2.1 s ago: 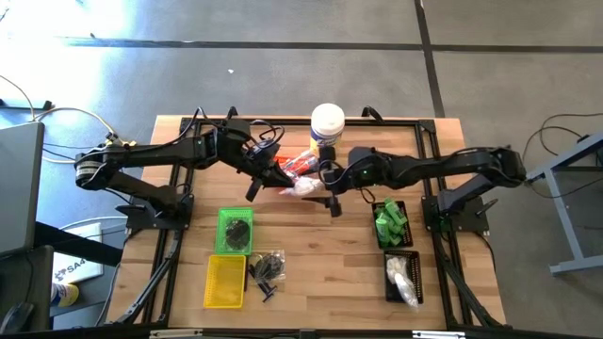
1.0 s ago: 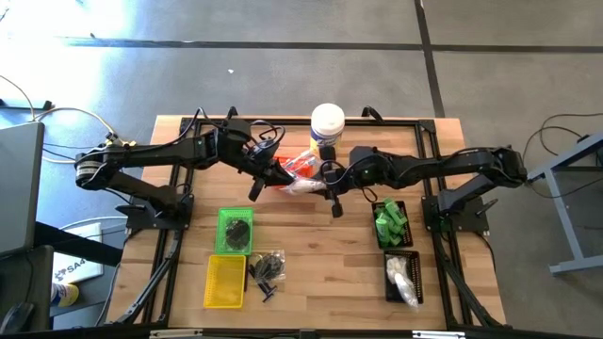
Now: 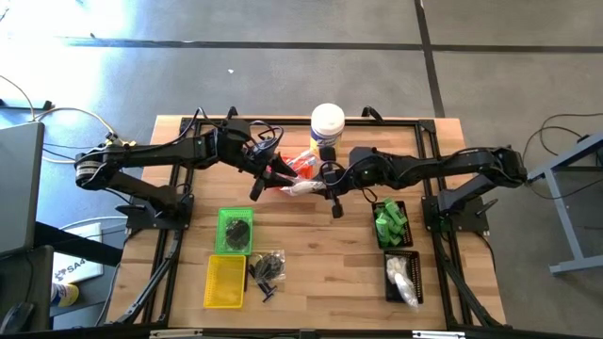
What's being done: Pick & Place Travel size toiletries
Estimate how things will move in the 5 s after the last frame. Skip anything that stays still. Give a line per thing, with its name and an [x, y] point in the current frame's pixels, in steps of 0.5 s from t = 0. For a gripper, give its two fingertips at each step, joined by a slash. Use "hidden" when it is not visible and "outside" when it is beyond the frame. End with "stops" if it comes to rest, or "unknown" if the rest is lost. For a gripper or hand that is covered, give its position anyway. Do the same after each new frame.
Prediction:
clear bag of white cotton items: [303, 187] [310, 185] [335, 192] [359, 212] [377, 235] [394, 259] [397, 266] stops
robot's left gripper: [297, 175]/[295, 183] [287, 166]/[285, 174] [280, 164]/[279, 172] [279, 166]/[277, 175] [275, 170]/[274, 178] [276, 164]/[275, 173] stops
robot's right gripper: [303, 191]/[302, 188] [306, 188]/[306, 185] [334, 194]/[334, 191] [371, 221]/[371, 219] [398, 243]/[399, 241] [410, 263]/[411, 261] [411, 269]/[413, 267] [411, 271]/[415, 266] [414, 278]/[425, 265] [422, 285]/[434, 273] [423, 280]/[433, 270]

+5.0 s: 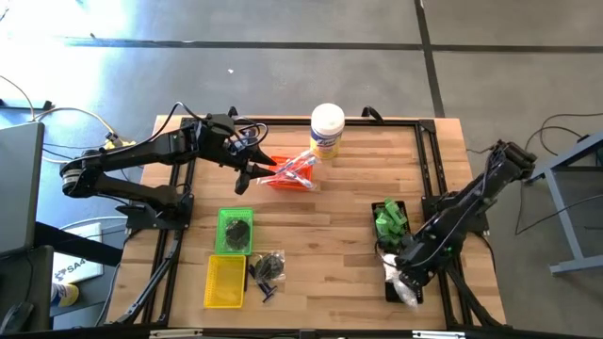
robot's left gripper: [276, 164]/[275, 173] [276, 164]/[275, 173] [276, 164]/[275, 173] [279, 167]/[278, 176] [276, 210]/[274, 218] [273, 222]/[273, 231] [280, 238]/[281, 247] [292, 267]/[292, 278] [282, 272]/[284, 282] [282, 276]/[284, 285] [277, 272]/[280, 281]
robot's right gripper: [423, 280]/[433, 270] [404, 252]/[412, 243] [370, 203]/[375, 190] [360, 189]/[364, 179] [348, 183]/[348, 183] [342, 176]/[342, 176] [341, 173]/[341, 173] [341, 166]/[341, 166] [339, 173]/[339, 173] stops

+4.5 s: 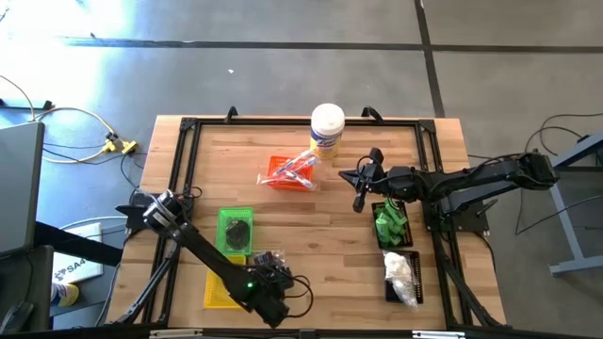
clear bag of black hair ties: [269, 266] [269, 266] [269, 266] [271, 266] hidden hidden hidden hidden hidden hidden [290, 220]
robot's left gripper: [282, 276]/[284, 285] [277, 272]/[280, 281] [280, 279]/[280, 279] [281, 268]/[281, 268] [274, 250]/[274, 250] [274, 243]/[274, 243] [288, 249]/[288, 249] [312, 252]/[312, 252] [309, 233]/[309, 233] [315, 235]/[315, 235] [295, 216]/[295, 216]

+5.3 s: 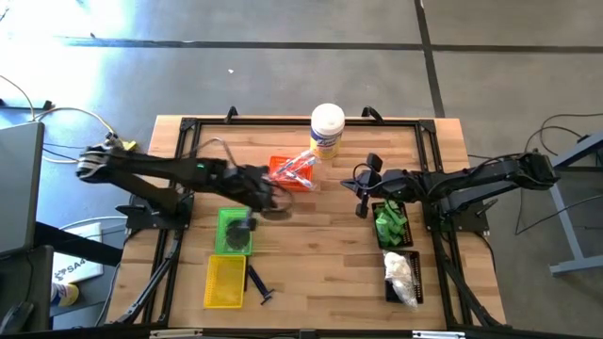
clear bag of black hair ties: [275, 209] [239, 202] [232, 204] [224, 206] [228, 219] [231, 227] [232, 228] [232, 228] [234, 230] hidden hidden
robot's left gripper: [277, 207]/[277, 207] [246, 200]/[246, 200] [240, 203]/[240, 203] [234, 209]/[234, 209] [235, 216]/[235, 216] [236, 222]/[236, 222] [235, 221]/[236, 222] [235, 217]/[237, 225] [246, 219]/[247, 228] [253, 222]/[254, 231] [259, 243]/[260, 252]

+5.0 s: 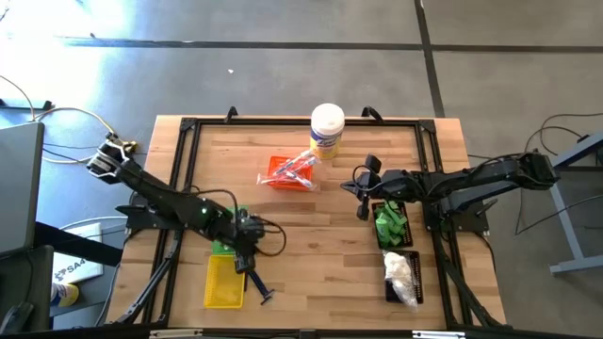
robot's left gripper: [259, 243]/[260, 252] [265, 259]/[267, 268] [264, 283]/[264, 292] [265, 287]/[265, 297] [262, 293]/[262, 297] [261, 292]/[261, 292] [261, 290]/[261, 290] [264, 291]/[264, 291] [265, 297]/[265, 297] [258, 298]/[258, 298] [260, 285]/[260, 285]
robot's right gripper: [341, 186]/[341, 186] [340, 189]/[340, 189] [340, 192]/[340, 192] [339, 192]/[339, 192] [339, 197]/[339, 197] stops

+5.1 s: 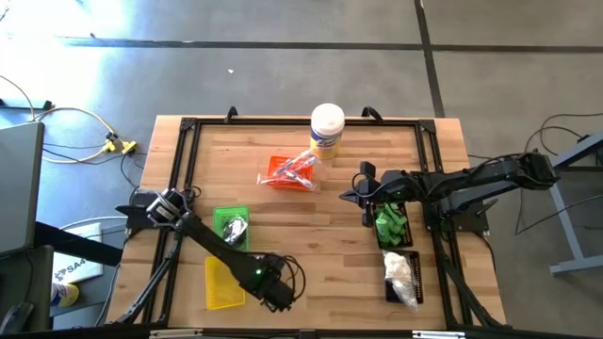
robot's left gripper: [260, 284]/[260, 284] [261, 285]/[261, 285] [260, 285]/[260, 285] [276, 267]/[276, 267] [297, 245]/[297, 245] [294, 243]/[294, 243] [303, 261]/[303, 261] [308, 266]/[308, 266] [310, 265]/[310, 265] [310, 269]/[310, 269] [304, 268]/[304, 268]

